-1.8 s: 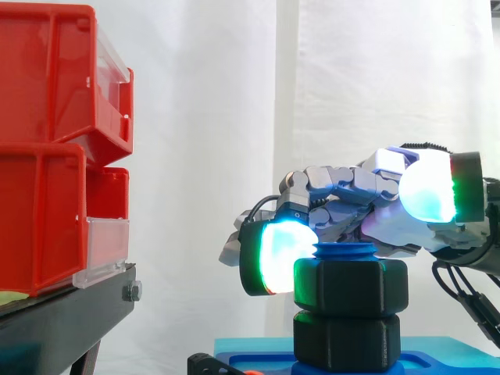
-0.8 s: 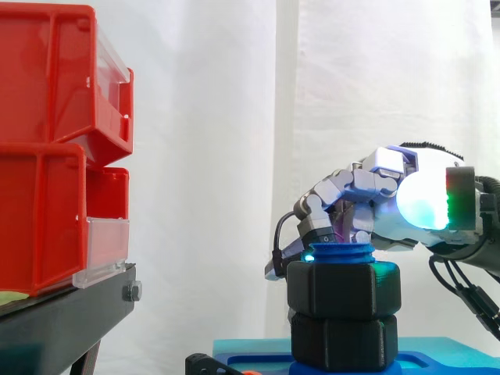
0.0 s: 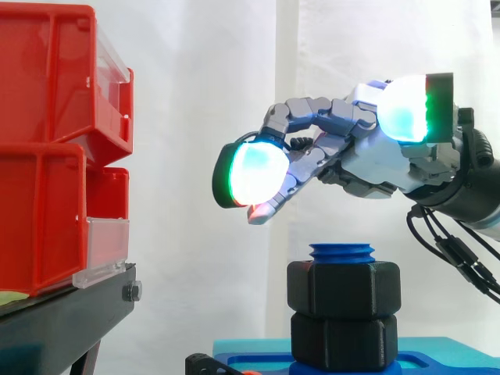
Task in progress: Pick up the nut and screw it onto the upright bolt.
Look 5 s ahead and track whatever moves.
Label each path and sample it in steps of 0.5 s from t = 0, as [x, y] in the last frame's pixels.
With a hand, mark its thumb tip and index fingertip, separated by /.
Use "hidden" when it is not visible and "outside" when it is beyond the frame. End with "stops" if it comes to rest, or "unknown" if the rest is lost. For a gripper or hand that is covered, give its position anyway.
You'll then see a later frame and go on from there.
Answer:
five-fingered robot hand: [402, 109]/[253, 200] [419, 157]/[237, 252] [423, 172]/[237, 264] [431, 196]/[250, 284] [433, 206]/[261, 293] [429, 203]/[275, 294] [426, 200]/[295, 299] [425, 186]/[299, 285] [421, 154]/[283, 249] [421, 132]/[249, 218] [429, 133]/[240, 221]

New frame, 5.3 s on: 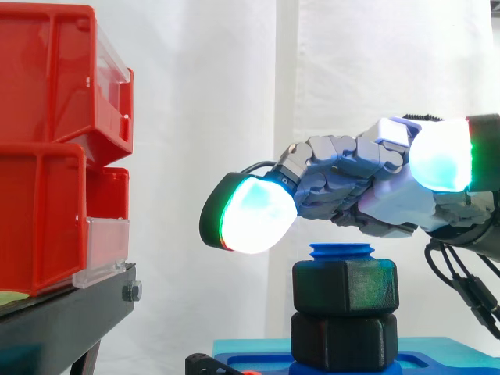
five-fingered robot hand: [438, 155]/[244, 247] [422, 153]/[235, 241] [415, 159]/[235, 246] [423, 175]/[249, 270] [426, 183]/[260, 282] [422, 183]/[272, 283] [420, 182]/[290, 283] [419, 183]/[312, 284] [418, 184]/[334, 286] [416, 159]/[310, 261] [413, 117]/[257, 221]

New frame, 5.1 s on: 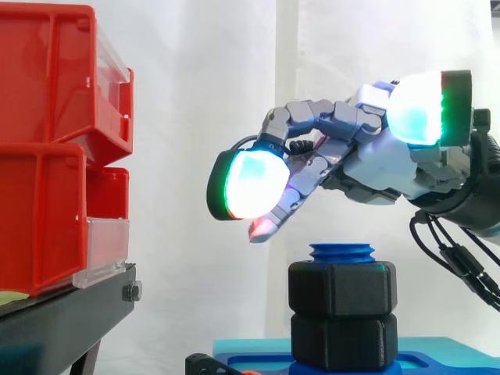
five-fingered robot hand: [412, 109]/[247, 213] [421, 114]/[220, 207] [428, 136]/[229, 227] [427, 162]/[235, 251] [426, 178]/[245, 270] [425, 192]/[257, 289] [423, 197]/[272, 297] [420, 194]/[283, 296] [419, 196]/[291, 295] [418, 193]/[295, 293] [419, 188]/[297, 294]

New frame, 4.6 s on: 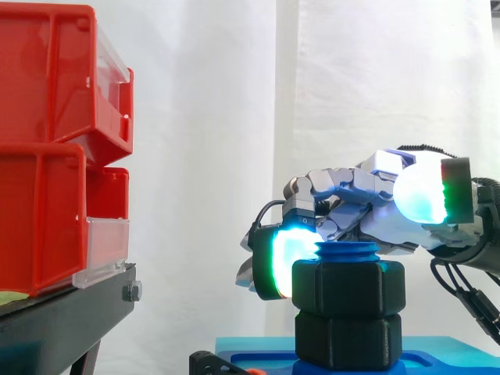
five-fingered robot hand: [418, 191]/[296, 293] [419, 187]/[298, 295] [419, 189]/[299, 294] [419, 198]/[300, 294] [422, 213]/[301, 296] [424, 207]/[295, 291] [423, 198]/[277, 285] [427, 208]/[271, 298] [437, 229]/[277, 325] [437, 230]/[280, 326] [435, 230]/[277, 320]

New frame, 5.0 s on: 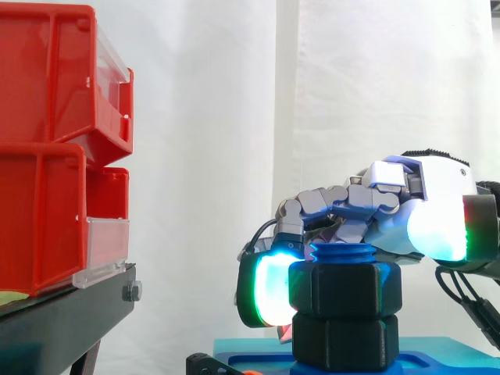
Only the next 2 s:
five-fingered robot hand: [435, 230]/[277, 320] [436, 239]/[260, 307] [437, 242]/[251, 298] [441, 252]/[248, 306] [445, 263]/[249, 318]

